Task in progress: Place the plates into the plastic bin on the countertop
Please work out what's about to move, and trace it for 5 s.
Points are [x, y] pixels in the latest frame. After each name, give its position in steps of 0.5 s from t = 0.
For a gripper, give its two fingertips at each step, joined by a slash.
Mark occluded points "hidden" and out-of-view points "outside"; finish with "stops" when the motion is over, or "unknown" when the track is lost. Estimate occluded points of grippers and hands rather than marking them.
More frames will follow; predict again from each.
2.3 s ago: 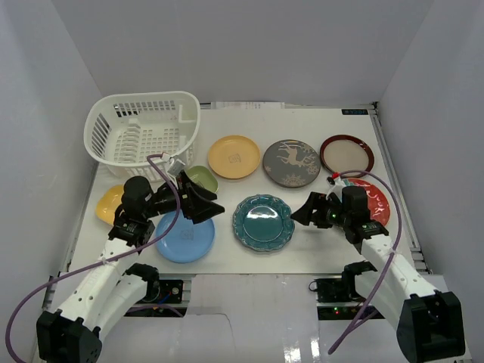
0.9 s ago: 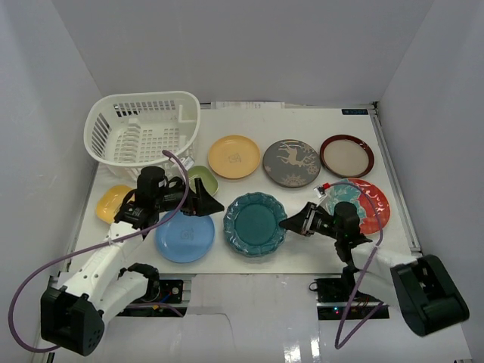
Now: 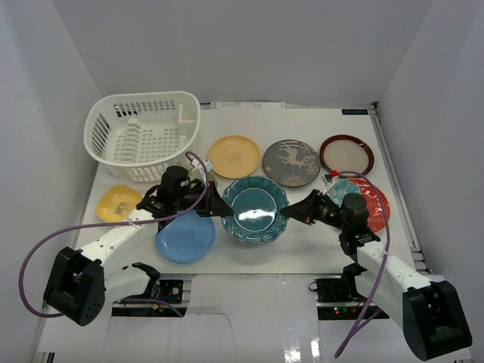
teal scalloped plate: [255, 209] [260, 189] [182, 127] [152, 129] [152, 143] stops
blue round plate: [185, 234] [185, 234] [185, 234] [185, 234] [185, 234] [185, 234] [185, 234] [200, 239] [218, 233] [231, 203] [184, 124]
robot's left gripper: [232, 212]/[234, 212] [238, 199]/[239, 199] [165, 128]/[166, 126] [136, 145]/[137, 143] [133, 155]/[144, 137] [124, 138]/[138, 120] [163, 152]/[180, 142] [174, 196]/[186, 191] [182, 209]/[197, 204] [205, 213]/[205, 213] [163, 128]/[163, 128]
robot's right gripper: [280, 210]/[280, 210] [278, 212]/[282, 211] [280, 222]/[287, 218] [281, 227]/[292, 223] [283, 226]/[295, 222] [273, 231]/[288, 229] [219, 231]/[237, 225] [215, 228]/[216, 228] [254, 214]/[254, 214] [254, 210]/[266, 207] [270, 213]/[286, 210]

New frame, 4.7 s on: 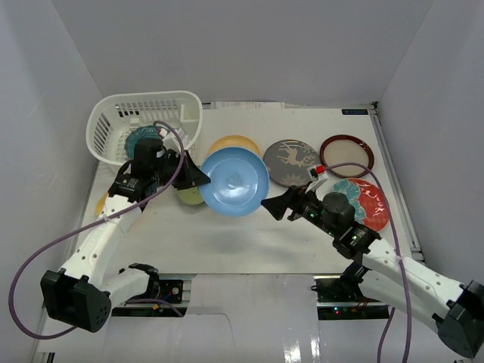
blue round plate: [234, 181] [167, 119] [154, 134] [154, 142] stops
grey reindeer plate: [291, 163] [291, 163] [291, 163] [291, 163] [291, 163] [289, 161] [290, 162] [275, 181] [265, 193] [263, 193] [258, 190]
robot's left gripper: [208, 178]/[208, 178] [137, 126]/[137, 126] [127, 147]/[137, 138] [129, 138]/[145, 121] [194, 173]/[212, 172] [204, 187]/[220, 189] [216, 192]/[231, 190] [237, 183]/[252, 182] [231, 181]/[247, 181] [231, 184]/[247, 186] [244, 185]/[244, 185]
robot's right gripper: [262, 202]/[276, 198] [273, 224]/[290, 220] [275, 222]/[292, 219] [286, 203]/[305, 206] [291, 183]/[301, 192] [297, 178]/[297, 179] [305, 185]/[305, 185] [293, 200]/[293, 200] [288, 208]/[288, 208] [284, 207]/[284, 207] [284, 207]/[285, 208]

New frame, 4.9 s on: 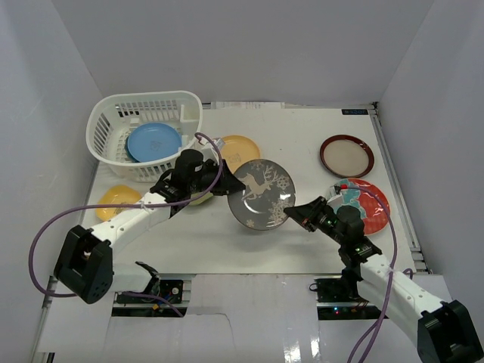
grey reindeer plate: [262, 194] [240, 172] [157, 106] [155, 130] [151, 141] stops
red and teal floral plate: [358, 206] [358, 206] [358, 206] [358, 206] [358, 206] [358, 206] [358, 206] [358, 206] [356, 205] [347, 198] [316, 205]
robot's left gripper: [243, 186]/[244, 186] [226, 170]/[226, 170] [140, 109]/[140, 108] [137, 130]/[137, 130] [127, 138]/[143, 124] [121, 140]/[138, 124] [177, 141]/[196, 131] [247, 201]/[264, 204] [236, 210]/[250, 223] [229, 211]/[244, 224] [237, 208]/[252, 216]
robot's right gripper: [284, 209]/[284, 209] [281, 201]/[288, 206] [279, 211]/[291, 213] [280, 216]/[293, 215] [280, 213]/[294, 213] [299, 196]/[306, 197] [321, 188]/[321, 188] [366, 187]/[383, 206] [369, 209]/[378, 231] [361, 217]/[361, 220] [341, 216]/[341, 217]

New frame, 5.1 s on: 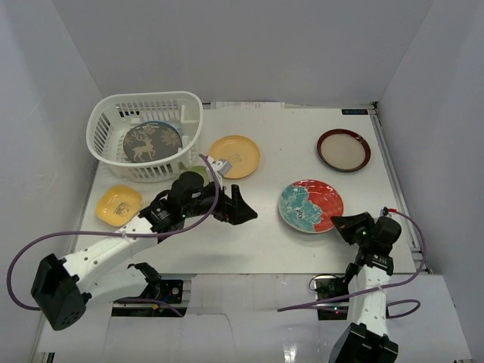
red and teal floral plate: [311, 206] [290, 205] [275, 191] [237, 158] [154, 110] [150, 141] [154, 140] stops
orange round plate: [234, 157] [234, 157] [234, 157] [234, 157] [234, 157] [234, 157] [234, 157] [234, 156] [242, 155] [255, 161] [243, 154]
robot's left gripper: [241, 208]/[257, 214] [250, 215]/[267, 215] [263, 201]/[263, 201] [213, 152]/[213, 152] [135, 128]/[135, 128] [136, 151]/[136, 151] [126, 149]/[140, 132] [123, 156]/[138, 138] [199, 157]/[215, 154] [218, 172]/[236, 171] [226, 167]/[226, 167]
robot's right gripper: [332, 217]/[333, 218] [314, 209]/[315, 209] [312, 205]/[312, 205] [304, 201]/[308, 204] [297, 205]/[302, 207] [284, 214]/[291, 216] [269, 187]/[281, 193] [252, 166]/[265, 171] [265, 164]/[265, 164] [284, 166]/[284, 166] [276, 174]/[283, 176]

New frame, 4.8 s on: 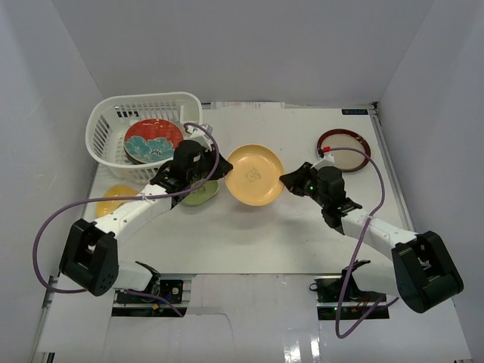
orange round plate: [254, 175] [224, 120] [169, 125] [153, 134] [155, 139] stops
beige plate with dark red rim: [343, 150] [343, 150] [343, 150] [343, 150] [343, 150] [343, 150] [341, 148] [309, 157] [266, 183] [257, 190] [253, 192]
robot's left gripper: [229, 166]/[231, 165] [194, 118]/[194, 118] [131, 123]/[131, 123] [122, 138]/[126, 135] [123, 146]/[141, 130] [207, 150]/[225, 152] [219, 170]/[236, 176] [222, 175]/[239, 179] [226, 175]/[238, 179] [222, 177]/[234, 179] [234, 184]/[234, 184]
robot's right gripper: [281, 176]/[281, 176] [277, 178]/[288, 179] [280, 199]/[291, 201] [279, 202]/[292, 204] [291, 180]/[306, 188] [346, 172]/[353, 189] [350, 166]/[351, 167] [328, 177]/[328, 177] [288, 192]/[289, 192] [282, 198]/[282, 198] [278, 197]/[280, 197]

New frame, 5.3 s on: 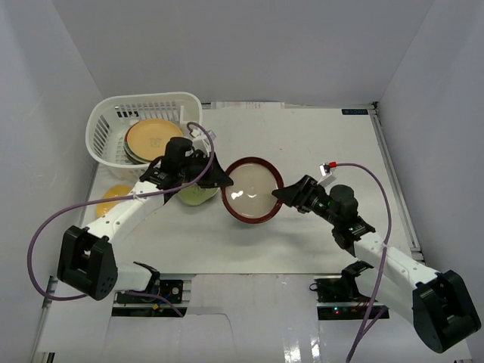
beige plate with dark red rim: [253, 190] [168, 111] [151, 135] [155, 138] stops
green square dish: [196, 186] [196, 186] [196, 186] [196, 186] [196, 186] [195, 186] [208, 195] [202, 169] [184, 137] [161, 122] [154, 129]
yellow square dish: [119, 206] [119, 206] [119, 206] [119, 206] [119, 206] [119, 206] [119, 205] [138, 199] [169, 198] [197, 199] [195, 189]
robot's left gripper: [230, 180]/[231, 180] [134, 117]/[135, 116] [132, 138]/[135, 134] [115, 133]/[131, 115] [108, 193]/[122, 172] [113, 235]/[123, 211] [119, 241]/[124, 220] [122, 221]/[123, 221] [162, 212]/[162, 212] [187, 219]/[187, 219] [171, 183]/[171, 183]
robot's right gripper: [273, 191]/[282, 195] [275, 198]/[285, 198] [266, 210]/[277, 208] [238, 205]/[254, 203] [209, 180]/[226, 179] [209, 184]/[214, 183] [228, 194]/[228, 194] [233, 181]/[233, 181] [201, 127]/[202, 127] [182, 119]/[184, 118] [172, 127]/[186, 121]

